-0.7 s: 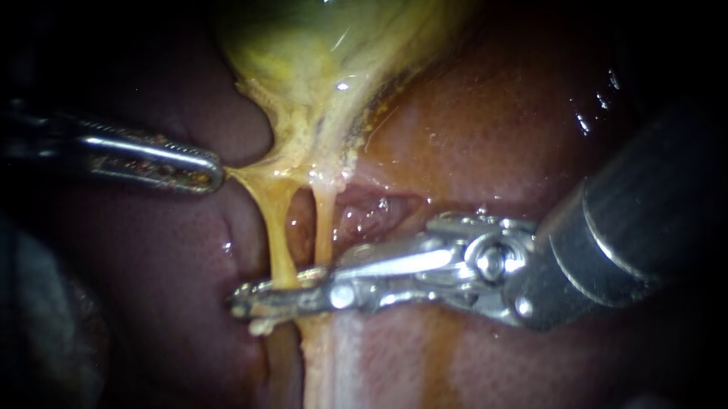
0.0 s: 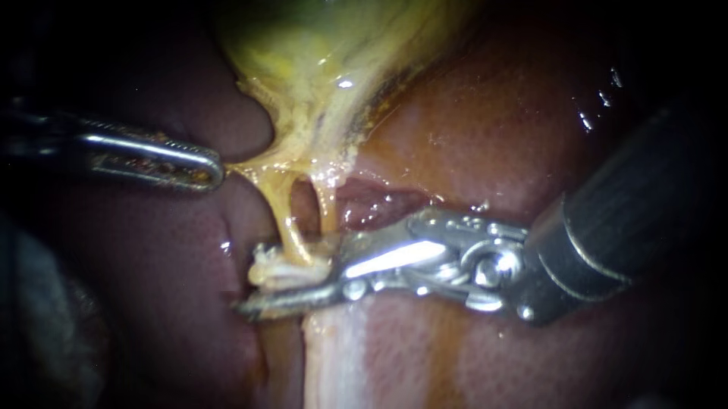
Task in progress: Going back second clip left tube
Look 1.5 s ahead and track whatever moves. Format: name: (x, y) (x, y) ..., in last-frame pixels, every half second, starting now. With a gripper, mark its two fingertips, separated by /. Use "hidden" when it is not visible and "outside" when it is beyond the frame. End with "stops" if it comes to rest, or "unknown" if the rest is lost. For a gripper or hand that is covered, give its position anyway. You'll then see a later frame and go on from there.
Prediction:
white surgical clip: (289, 272) (292, 276) (295, 276) (307, 282)
white surgical clip: (290, 299) (300, 292) (301, 292) (314, 299)
yellowish tissue duct: (290, 242) (290, 242) (290, 242) (306, 245)
left gripper: (223, 167)/(221, 178) (222, 167)/(220, 178) (221, 167)/(218, 178) (248, 178)/(245, 190)
right gripper: (255, 251)/(234, 308) (334, 217)/(323, 285) (428, 201)/(429, 279) (438, 199)/(440, 277)

